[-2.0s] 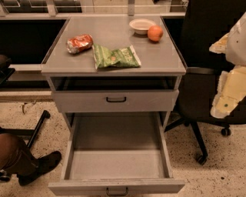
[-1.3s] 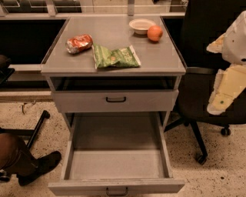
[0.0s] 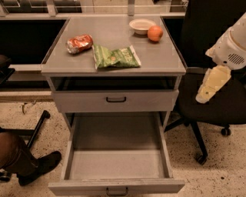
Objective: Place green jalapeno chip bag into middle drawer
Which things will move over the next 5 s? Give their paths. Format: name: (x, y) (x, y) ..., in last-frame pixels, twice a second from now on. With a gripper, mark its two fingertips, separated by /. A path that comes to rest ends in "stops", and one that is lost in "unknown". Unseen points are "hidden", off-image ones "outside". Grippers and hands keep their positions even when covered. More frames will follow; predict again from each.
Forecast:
robot gripper: (200, 100)/(206, 53) (184, 83)/(193, 43) (168, 65)/(176, 30) (159, 60)/(167, 27) (156, 61)/(164, 29) (137, 67)/(140, 35) (119, 70)/(120, 38) (107, 72)/(106, 43) (103, 71)/(102, 46) (102, 68)/(104, 49) (103, 63)/(105, 55)

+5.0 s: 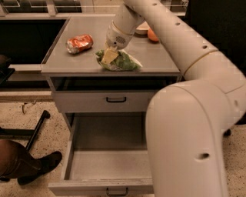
green jalapeno chip bag: (118, 61) (117, 72) (114, 82) (113, 97) (114, 120) (115, 144) (113, 153) (112, 164) (110, 175) (107, 179) (104, 182)
robot gripper: (103, 63)/(105, 55) (102, 73)/(101, 64) (99, 86)/(97, 76) (98, 101)/(96, 91) (100, 124)/(98, 115) (102, 146)/(101, 139) (100, 155)/(100, 148) (99, 164)/(99, 157) (97, 174)/(97, 167) (93, 178)/(93, 170) (89, 181)/(90, 174)

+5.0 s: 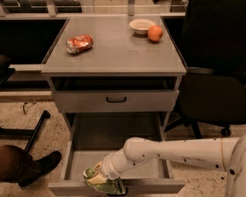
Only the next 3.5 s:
green jalapeno chip bag: (104, 182) (101, 169) (99, 156) (97, 151) (96, 153) stops
robot gripper: (89, 181)/(90, 174) (88, 165)/(89, 158) (89, 153)/(89, 146) (88, 148)/(89, 141) (86, 150)/(87, 143) (84, 152)/(86, 145) (83, 152)/(85, 146) (81, 156)/(86, 143)

